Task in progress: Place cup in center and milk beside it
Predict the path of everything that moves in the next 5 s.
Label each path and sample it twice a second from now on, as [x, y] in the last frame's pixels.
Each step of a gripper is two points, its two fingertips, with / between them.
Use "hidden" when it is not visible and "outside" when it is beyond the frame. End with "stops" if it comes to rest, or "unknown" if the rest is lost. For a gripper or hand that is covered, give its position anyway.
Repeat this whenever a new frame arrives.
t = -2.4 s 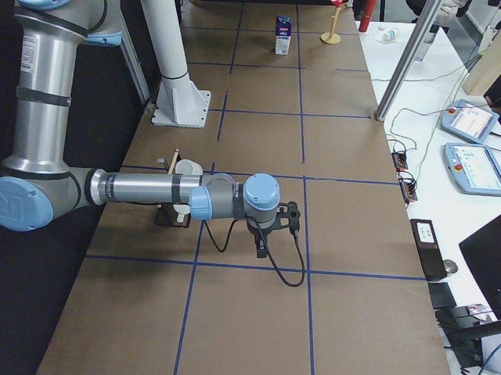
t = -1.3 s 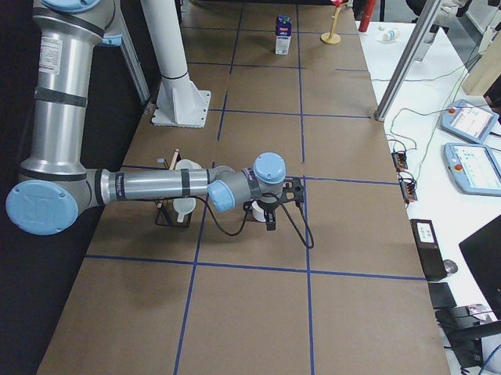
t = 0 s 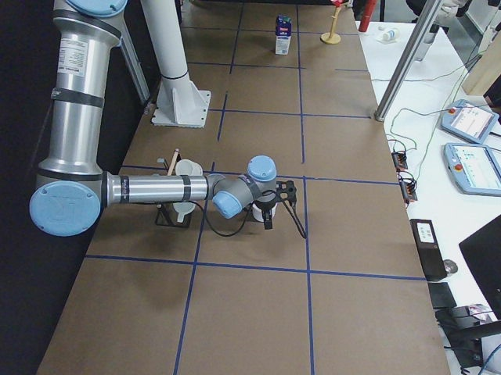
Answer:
white mug: [263, 209] [263, 209] [267, 200] [278, 172] [288, 144] [288, 130] [286, 119] [284, 112] stops
robot's left gripper: outside/[267, 2] outside/[267, 2] outside/[267, 2] outside/[267, 2] outside/[267, 2] outside/[267, 2] outside/[267, 2] outside/[267, 2] outside/[267, 2] outside/[273, 1] outside/[282, 0]
robot's right gripper: [266, 205]/[268, 226] [266, 208]/[268, 224] [267, 215]/[267, 216] [282, 194]/[282, 195] [294, 153]/[294, 154] [294, 124]/[294, 125] [286, 118]/[286, 118] [286, 116]/[286, 120] [300, 108]/[298, 121] [305, 123]/[306, 138] [294, 174]/[301, 193]

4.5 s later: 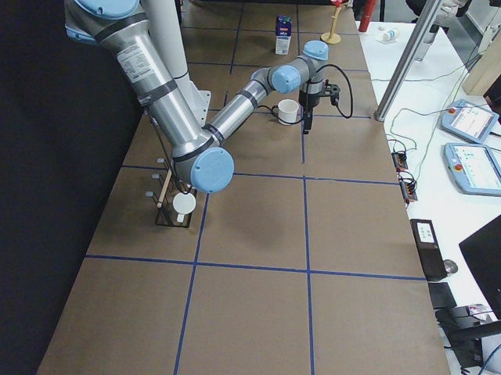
blue and white milk carton: [283, 35] [283, 35] [283, 35] [283, 35] [283, 35] [283, 35] [283, 36] [284, 36] [289, 42] [291, 56] [287, 82]
robot's left gripper: outside/[272, 1] outside/[281, 0] outside outside [289, 7]/[286, 13] [285, 16]/[283, 22] [284, 21]/[282, 27] [284, 25]/[283, 29] [293, 26]/[293, 29] [292, 45]/[292, 49] [288, 70]/[288, 74]
robot's right gripper: [305, 120]/[306, 135] [296, 169]/[302, 188] [265, 213]/[272, 237] [245, 231]/[248, 257] stops

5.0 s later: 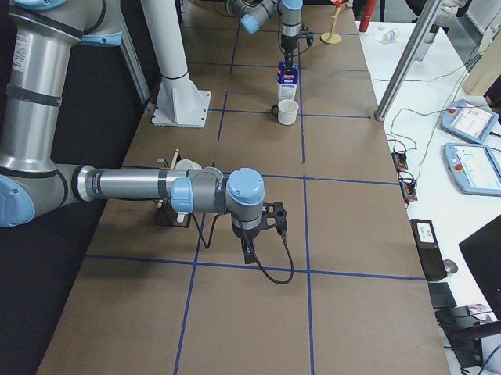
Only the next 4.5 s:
robot's left gripper: [288, 71]/[288, 75] [287, 77]/[288, 81] [286, 76]/[287, 84] [287, 63]/[287, 74] [292, 32]/[288, 41] [294, 4]/[288, 11] outside outside outside outside

